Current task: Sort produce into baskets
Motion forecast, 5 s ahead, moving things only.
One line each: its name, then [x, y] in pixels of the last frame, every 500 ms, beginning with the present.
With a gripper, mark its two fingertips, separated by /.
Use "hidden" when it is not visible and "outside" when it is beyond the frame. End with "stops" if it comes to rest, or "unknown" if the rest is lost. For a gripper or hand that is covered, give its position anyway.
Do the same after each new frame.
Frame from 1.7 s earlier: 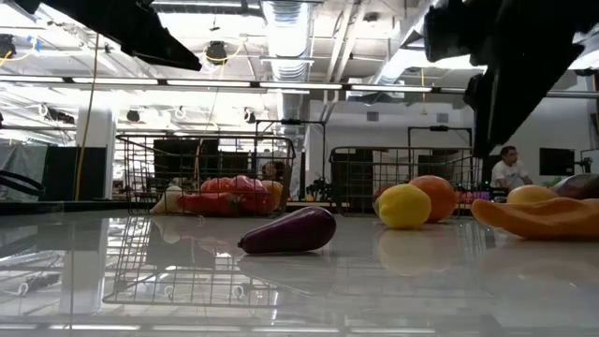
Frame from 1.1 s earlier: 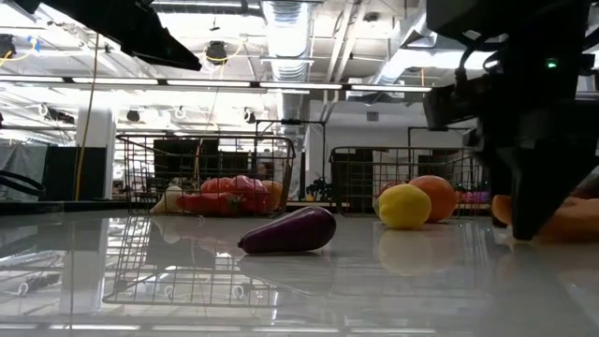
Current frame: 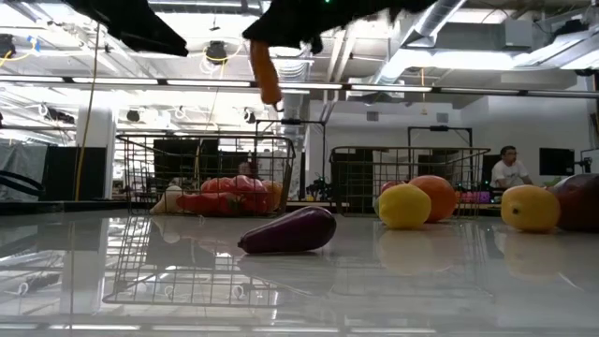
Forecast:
long orange pepper: [265, 71] [257, 108] [249, 145] [241, 183] stops
green lime: [391, 207] [391, 207] [391, 207] [391, 207] [392, 207] [393, 208] [358, 173] [327, 133] [351, 125] [377, 177] [353, 204]
bright yellow lemon: [404, 206] [404, 206] [404, 206] [404, 206] [429, 207] [455, 208] stops
robot's left gripper: [188, 54]/[186, 47] [182, 54]/[180, 48] [184, 57]/[180, 48] [197, 73]/[193, 65] [199, 78]/[195, 71] [199, 78]/[195, 71] [188, 62]/[183, 52] [176, 52]/[170, 40] [176, 53]/[170, 42] [176, 53]/[170, 42] [183, 49]/[171, 30]
robot's right gripper: [250, 38]/[257, 42] [243, 76]/[257, 83] [322, 83]/[332, 95] [375, 170]/[392, 166] [380, 192]/[397, 183] [389, 203]/[399, 197] [371, 183]/[376, 181] [320, 114]/[326, 115] [349, 104]/[355, 100] [377, 126]/[388, 118] [370, 105]/[381, 100]

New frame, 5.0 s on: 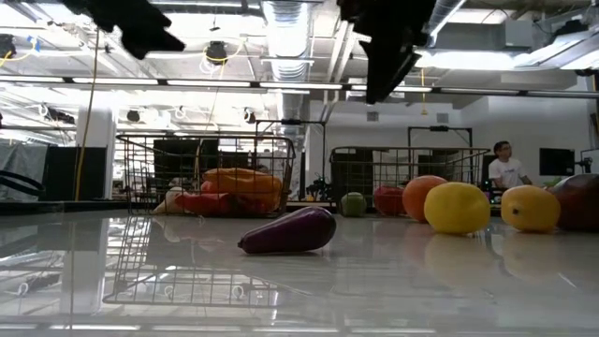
purple eggplant: [290, 231] [290, 231] [290, 231] [292, 230] [277, 230] [274, 228] [285, 200] [329, 71] [314, 95] [272, 92] [264, 92]
robot's left gripper: [183, 49]/[171, 30] [209, 82]/[178, 44] [284, 153]/[276, 128] [298, 199]/[301, 205] [306, 222]/[312, 237] [299, 226]/[297, 249] [307, 206]/[305, 211] [338, 72]/[340, 72] [321, 98]/[322, 97] [274, 90]/[276, 89] [271, 96]/[272, 95]
robot's right gripper: [370, 105]/[381, 100] [385, 119]/[398, 115] [391, 38]/[411, 41] [398, 30]/[418, 32] [397, 35]/[418, 37] [398, 35]/[418, 37] [400, 31]/[420, 33] [402, 27]/[422, 29] [405, 30]/[425, 31] [404, 39]/[424, 38] [405, 37]/[424, 37]

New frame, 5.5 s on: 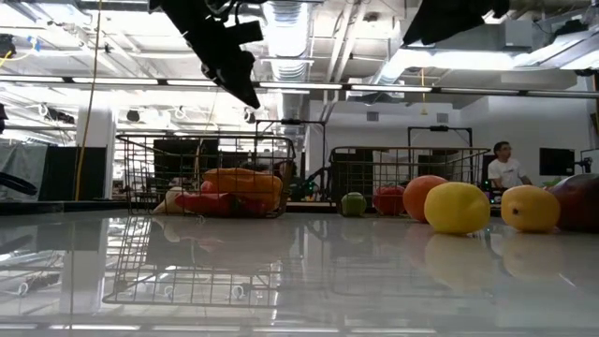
bright yellow lemon: [457, 208] [457, 208] [457, 208] [457, 208] [457, 208] [451, 199] [403, 108] [404, 178] hidden hidden hidden
robot's left gripper: [251, 103]/[256, 107] [251, 54]/[252, 53] [209, 56]/[206, 48] [199, 49]/[194, 39] [199, 62]/[194, 53] [198, 64]/[195, 56] [191, 58]/[187, 51] [189, 64]/[185, 57] [187, 69]/[182, 63] stops
robot's right gripper: [405, 41]/[423, 42] [404, 99]/[418, 97] [411, 145]/[425, 144] [430, 146]/[448, 165] [444, 210]/[462, 210] [446, 212]/[456, 211] [392, 116]/[407, 118] [392, 129]/[410, 130] [401, 120]/[419, 123] [415, 161]/[435, 157] [410, 180]/[431, 170]

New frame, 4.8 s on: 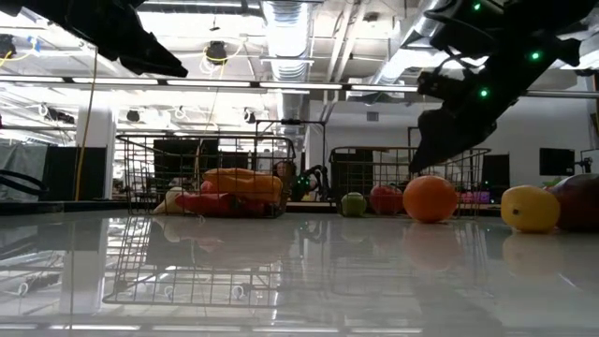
bright yellow lemon: hidden hidden [425, 203] [428, 203] [440, 203] stops
round orange: [430, 198] [420, 193] [400, 157] [392, 133] [388, 198] [394, 198] stops
golden yellow lemon: [531, 209] [531, 209] [531, 209] [531, 209] [531, 209] [533, 209] [522, 189] [445, 121] [431, 142] hidden hidden
red apple: [387, 199] [387, 199] [387, 199] [387, 199] hidden [387, 199] [387, 199] [387, 199] [385, 199] [380, 199] [375, 199]
robot's right gripper: [409, 168]/[431, 161] [408, 204]/[428, 188] [374, 128]/[393, 126] [379, 113]/[402, 108] [459, 138]/[468, 142] [547, 200]/[513, 179] [531, 226]/[505, 208] [419, 116]/[422, 103] [418, 138]/[426, 124] [493, 148]/[506, 142] [580, 196]/[592, 184]

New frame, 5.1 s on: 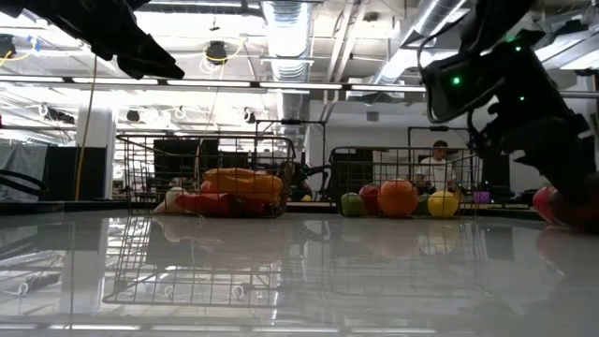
bright yellow lemon: [443, 204] [443, 204] [443, 204] [443, 204] [455, 204] stops
dark red mango: [583, 202] [490, 157] [397, 111] [432, 168] [424, 198] stops
red tomato: [563, 203] [563, 203] [563, 203] [563, 203] [563, 203] [563, 203] [561, 203] [565, 203] [550, 203] [548, 203] [578, 202]
robot's right gripper: [585, 204]/[597, 193] [486, 166]/[496, 162] [388, 109]/[402, 102] [424, 132]/[441, 124] [501, 141]/[513, 133] [558, 180]/[564, 162] [556, 191]/[558, 172] [555, 185]/[557, 169] [578, 191]/[578, 182] [576, 186]/[576, 186] [551, 156]/[551, 156]

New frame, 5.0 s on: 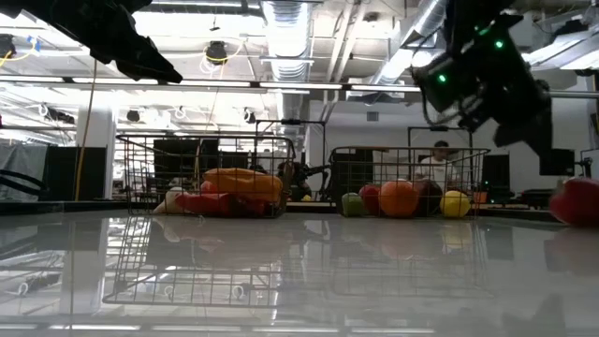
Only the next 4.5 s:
red tomato: [578, 202] [595, 201] [594, 202] [591, 203] [592, 205] [592, 205] [578, 198] [511, 162] [445, 125] [391, 96]
robot's right gripper: [551, 156]/[551, 156] [538, 156]/[540, 148] [590, 200]/[589, 176] [586, 202]/[585, 181] [572, 195]/[569, 176] [589, 187]/[555, 170] outside/[584, 177] outside/[597, 187] [483, 155]/[477, 151] [383, 99]/[400, 95]

